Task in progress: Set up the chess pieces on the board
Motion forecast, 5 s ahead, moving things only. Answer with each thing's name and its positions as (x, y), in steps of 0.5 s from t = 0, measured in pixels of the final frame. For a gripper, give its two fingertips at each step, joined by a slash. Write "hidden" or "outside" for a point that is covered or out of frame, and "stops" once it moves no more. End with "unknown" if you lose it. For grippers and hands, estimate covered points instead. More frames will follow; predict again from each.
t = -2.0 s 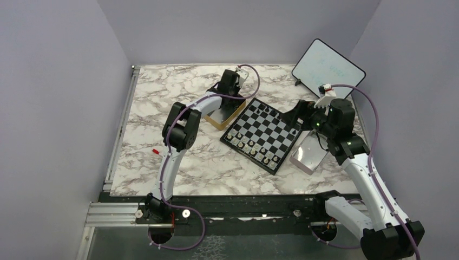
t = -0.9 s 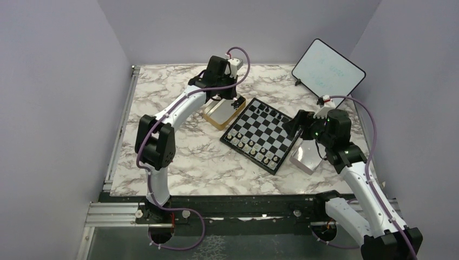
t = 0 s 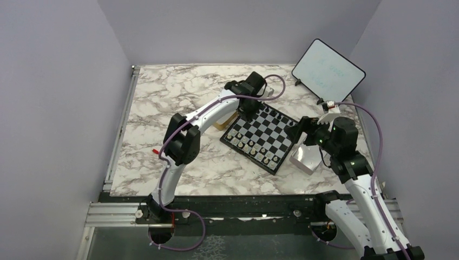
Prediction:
robot's left gripper: (249, 121)/(250, 121) (250, 127)/(251, 127) (249, 125)/(253, 128) (241, 104)/(254, 111) (210, 100)/(229, 107) (192, 114)/(212, 123) (186, 115)/(207, 123) stops
robot's right gripper: (286, 129)/(303, 128) (286, 130)/(303, 129) (286, 131)/(303, 130) (288, 132)/(305, 133) (280, 136)/(291, 137) (263, 133)/(271, 133) (253, 125)/(259, 124) (246, 124)/(252, 123) (246, 125)/(250, 124) (250, 126)/(251, 126) (260, 121)/(261, 121)

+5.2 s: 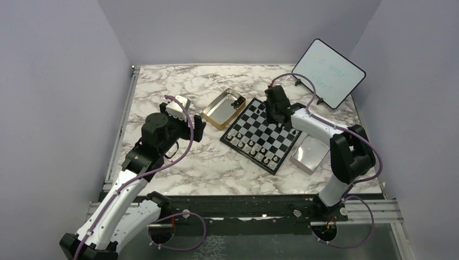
robot's left gripper: (183, 114)/(205, 122) (183, 114)/(205, 122) (184, 114)/(205, 122) (184, 114)/(205, 122) (184, 114)/(205, 122) (184, 114)/(205, 122) (184, 114)/(206, 122) (195, 108)/(214, 114) (222, 91)/(228, 95) (230, 97)/(233, 100) (231, 103)/(234, 105)
robot's right gripper: (269, 119)/(270, 118) (289, 122)/(290, 122) (289, 124)/(290, 124) (288, 125)/(290, 125) (288, 126)/(289, 126) (287, 127)/(290, 127) (286, 125)/(292, 126) (276, 115)/(295, 116) stops

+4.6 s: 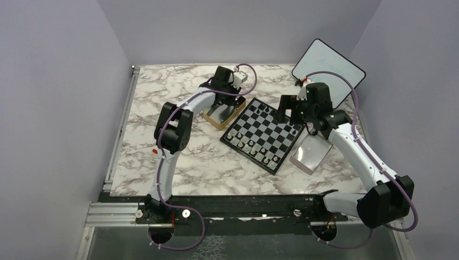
robot's left gripper: (230, 99)/(233, 102) (231, 103)/(234, 105) (232, 103)/(232, 103) (229, 94)/(229, 94) (227, 105)/(227, 105) (235, 129)/(235, 129) (234, 129)/(234, 129) (235, 130)/(235, 130) (235, 131)/(235, 131) (235, 131)/(235, 131) (230, 132)/(230, 132)
robot's right gripper: (275, 117)/(294, 116) (276, 116)/(295, 115) (278, 117)/(297, 116) (276, 125)/(295, 125) (262, 118)/(274, 120) (253, 123)/(257, 124) (244, 124)/(247, 125) (239, 124)/(242, 125) (239, 124)/(241, 124) (242, 123)/(242, 123) (264, 113)/(265, 113)

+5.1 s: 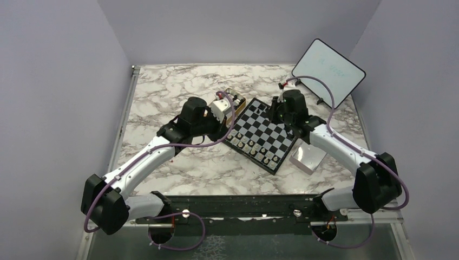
robot's left gripper: (230, 131)/(230, 131) (228, 129)/(228, 129) (228, 128)/(228, 128) (227, 129)/(227, 129) (227, 129)/(227, 129) (227, 129)/(227, 129) (228, 129)/(228, 129) (236, 139)/(236, 139) (245, 144)/(245, 144) (248, 145)/(248, 145) (248, 147)/(248, 147)
robot's right gripper: (268, 113)/(269, 113) (278, 119)/(279, 119) (278, 119)/(279, 119) (276, 119)/(277, 119) (276, 119)/(277, 119) (275, 119)/(278, 119) (275, 115)/(279, 115) (261, 117)/(266, 113) (248, 149)/(249, 134) (248, 151)/(247, 140) (247, 147)/(247, 144)

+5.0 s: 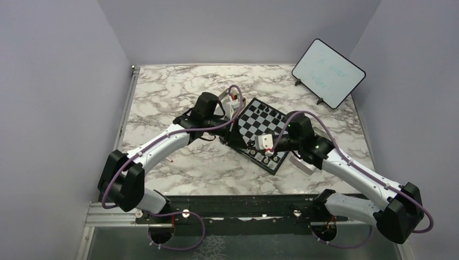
robot's left gripper: (248, 147)/(248, 147) (245, 135)/(249, 138) (247, 116)/(250, 117) (249, 116)/(251, 116) (253, 117)/(254, 117) (256, 118)/(256, 118) (257, 118)/(257, 118) (254, 128)/(254, 128) (259, 120)/(259, 120) (263, 116)/(263, 116) (264, 113)/(264, 113)
robot's right gripper: (248, 147)/(247, 144) (247, 138)/(248, 136) (252, 123)/(253, 121) (252, 119)/(254, 117) (252, 119)/(254, 117) (252, 128)/(259, 119) (261, 139)/(277, 127) (272, 137)/(289, 131) (273, 139)/(290, 135) stops

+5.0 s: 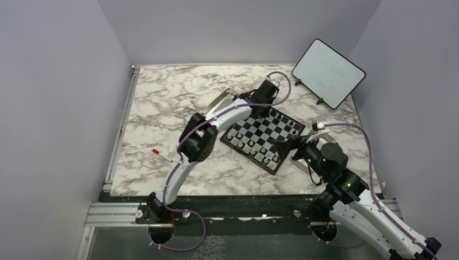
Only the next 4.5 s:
robot's left gripper: (264, 113)/(264, 113) (264, 112)/(264, 112) (263, 111)/(266, 112) (261, 97)/(267, 99) (234, 95)/(238, 96) (231, 93)/(234, 94) (232, 93)/(236, 95) (232, 98)/(235, 100) (234, 99)/(234, 99) (234, 95)/(234, 95)

